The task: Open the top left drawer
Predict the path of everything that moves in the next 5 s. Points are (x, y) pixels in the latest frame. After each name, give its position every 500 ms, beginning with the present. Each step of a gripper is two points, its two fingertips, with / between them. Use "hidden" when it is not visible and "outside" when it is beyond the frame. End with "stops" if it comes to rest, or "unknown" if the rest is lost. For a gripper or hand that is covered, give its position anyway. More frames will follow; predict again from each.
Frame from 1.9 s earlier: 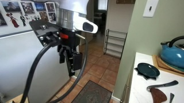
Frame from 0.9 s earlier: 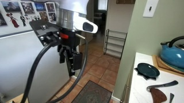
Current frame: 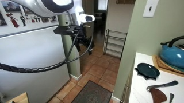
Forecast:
gripper: (91, 54)/(80, 52) (92, 54)/(81, 51) (92, 55)/(82, 53) (95, 74)/(86, 73) (97, 85)/(89, 83) (102, 84)/(92, 82) (110, 92)/(99, 90) (117, 96)/(105, 94) (121, 97)/(109, 93) (123, 97)/(112, 94) (125, 99)/(114, 96)

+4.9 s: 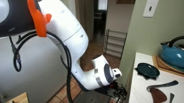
wooden cutlery drawer: (128, 85) (128, 85) (128, 85) (128, 85) (128, 85) (128, 84) (127, 84) (126, 84) (126, 84) (126, 84) (124, 83)
gripper: (125, 99)/(114, 95) (125, 99)/(114, 96) (124, 98)/(113, 95) (124, 98)/(112, 94) (122, 97)/(110, 93) (120, 97)/(109, 93) (118, 96)/(107, 92) (117, 95)/(106, 92) (117, 95)/(106, 92) (117, 95)/(105, 91) (112, 92)/(102, 89)

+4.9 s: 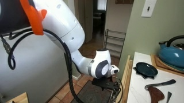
wooden cutlery drawer: (125, 84) (121, 83) (116, 83) (115, 83) (115, 83) (115, 83) (116, 83) stops
gripper: (115, 94)/(104, 90) (104, 88)/(95, 86) (98, 85)/(89, 83) (97, 85)/(88, 83) (97, 85)/(88, 83) (98, 85)/(89, 83) (103, 78)/(94, 78) (102, 80)/(95, 77) (103, 78)/(97, 74) (105, 72)/(100, 67) (101, 64)/(98, 59)

